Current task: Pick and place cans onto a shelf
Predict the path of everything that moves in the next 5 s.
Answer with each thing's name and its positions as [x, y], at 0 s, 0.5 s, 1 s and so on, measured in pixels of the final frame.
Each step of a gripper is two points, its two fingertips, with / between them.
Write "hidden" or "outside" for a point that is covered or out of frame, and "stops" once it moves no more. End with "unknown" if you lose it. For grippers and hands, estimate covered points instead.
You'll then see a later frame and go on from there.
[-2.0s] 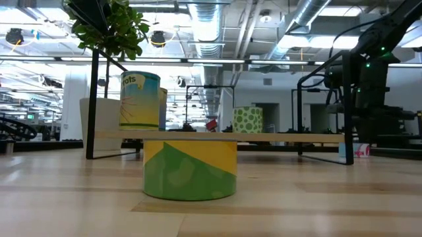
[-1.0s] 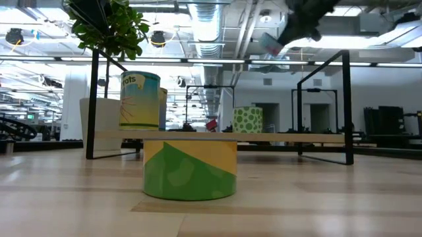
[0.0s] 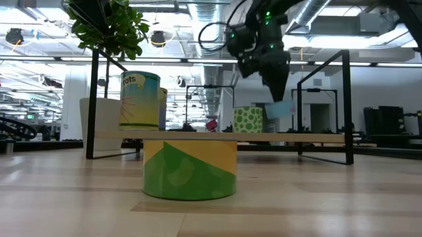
short light blue can: [280, 109] [280, 122] [280, 125] stops
robot's left gripper: [107, 32]/[103, 26] [107, 32]/[103, 25] [107, 32]/[104, 25] [107, 32]/[104, 25] [111, 31]/[108, 25] [115, 28]/[112, 21] [119, 23]/[116, 15] [124, 16]/[120, 7] stops
robot's right gripper: [279, 106]/[279, 106] [280, 118]/[280, 119] [277, 120]/[277, 120] [278, 112]/[278, 113] [294, 20]/[295, 24] outside outside outside outside outside outside

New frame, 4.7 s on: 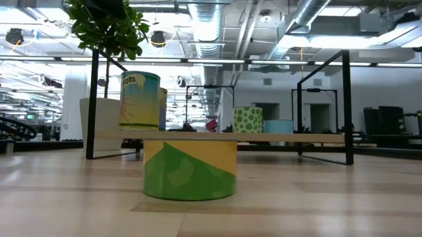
tomatoes can: hidden hidden hidden hidden [232, 71] [203, 88] [198, 93] [197, 98] [196, 101] stops
robot's left gripper: [124, 17]/[121, 7] [124, 17]/[121, 7] [124, 17]/[121, 7] [123, 17]/[119, 7] [94, 16]/[88, 6] [96, 15]/[90, 6] stops
robot's right gripper: outside outside outside outside [239, 52]/[239, 52] [213, 70]/[213, 70] [213, 74]/[213, 74] [212, 75]/[212, 75] [208, 83]/[208, 83] stops

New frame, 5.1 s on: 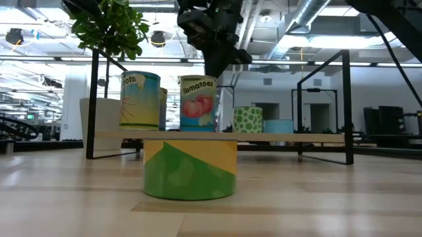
robot's left gripper: [98, 15]/[93, 6] [98, 15]/[93, 6] [99, 15]/[94, 6] [105, 12]/[99, 4] outside [155, 38]/[151, 20] [181, 76]/[186, 58] [190, 66]/[197, 48] [196, 69]/[203, 52] [192, 71]/[198, 55] [189, 71]/[195, 53]
robot's right gripper: [208, 82]/[211, 84] [202, 67]/[207, 71] [235, 30]/[239, 37] outside/[265, 0] outside outside outside outside outside outside [359, 131]/[359, 132]

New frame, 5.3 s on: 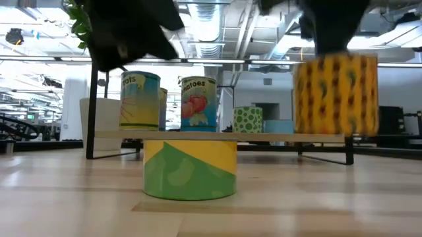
orange bean-patterned can: [336, 95] [295, 84] [257, 103] [256, 115] [249, 117] stops
short green and yellow can: [190, 169] [190, 169] [190, 169] [190, 169] [190, 169] [190, 169] [190, 169] [190, 169] [190, 169] [190, 169] [253, 169]
robot's left gripper: [173, 55]/[175, 33] outside [80, 7]/outside [89, 13]/outside [89, 13]/outside [88, 13]/outside [88, 12]/outside [88, 12]/outside [88, 11]/outside [81, 71]/[69, 50] [150, 186]/[151, 186]
robot's right gripper: [329, 81]/[329, 81] [271, 57]/[271, 57] [259, 95]/[259, 95] [259, 106]/[259, 106] [253, 108]/[254, 108] [249, 107]/[249, 107] [251, 106]/[252, 107] [247, 101]/[249, 102] [264, 60]/[266, 65] [351, 14]/[347, 20] outside

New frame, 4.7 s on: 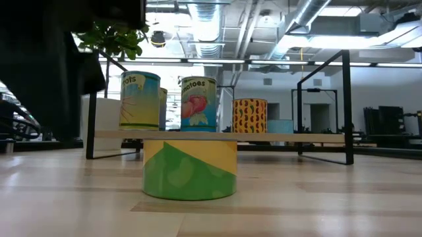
short green and yellow can: [190, 169] [296, 169] [359, 169] [359, 169] [359, 169] [359, 169] [353, 167] [344, 86] [329, 78] [311, 94] [293, 110]
robot's left gripper: [76, 137]/[65, 125] [220, 138]/[229, 135] [86, 50]/[74, 42] outside outside [0, 48]/outside [3, 49]/outside [23, 50]/[9, 45] [35, 48]/[24, 44] [36, 48]/[24, 44] [44, 48]/[34, 45]
robot's right gripper: outside outside outside [408, 1]/[384, 19] [385, 71]/[361, 89] [377, 167]/[346, 164] [350, 183]/[348, 181] [344, 74]/[344, 75] [293, 50]/[293, 50] [295, 94]/[295, 94] [293, 108]/[292, 108]

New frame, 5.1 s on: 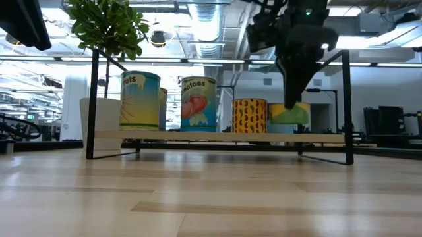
short green and yellow can: [289, 113] [293, 115] [297, 117] [303, 121] [302, 124] [302, 124] [302, 124] [301, 124] [298, 124] stops
robot's left gripper: [46, 49]/[36, 46] [46, 49]/[36, 46] [47, 49]/[37, 47] [47, 49]/[37, 47] [48, 50]/[38, 47] [57, 53]/[49, 51] [59, 55]/[50, 53] [59, 55]/[50, 53] [58, 54]/[50, 53] [59, 54]/[50, 53] [51, 41]/[41, 38]
robot's right gripper: [289, 109]/[289, 109] [295, 113]/[294, 113] [297, 113]/[296, 113] [301, 114]/[300, 114] [298, 114]/[297, 114] [286, 99]/[285, 100] [303, 120]/[302, 119] [291, 120]/[291, 119] [286, 120]/[287, 119] [280, 113]/[282, 113] [248, 62]/[251, 66]

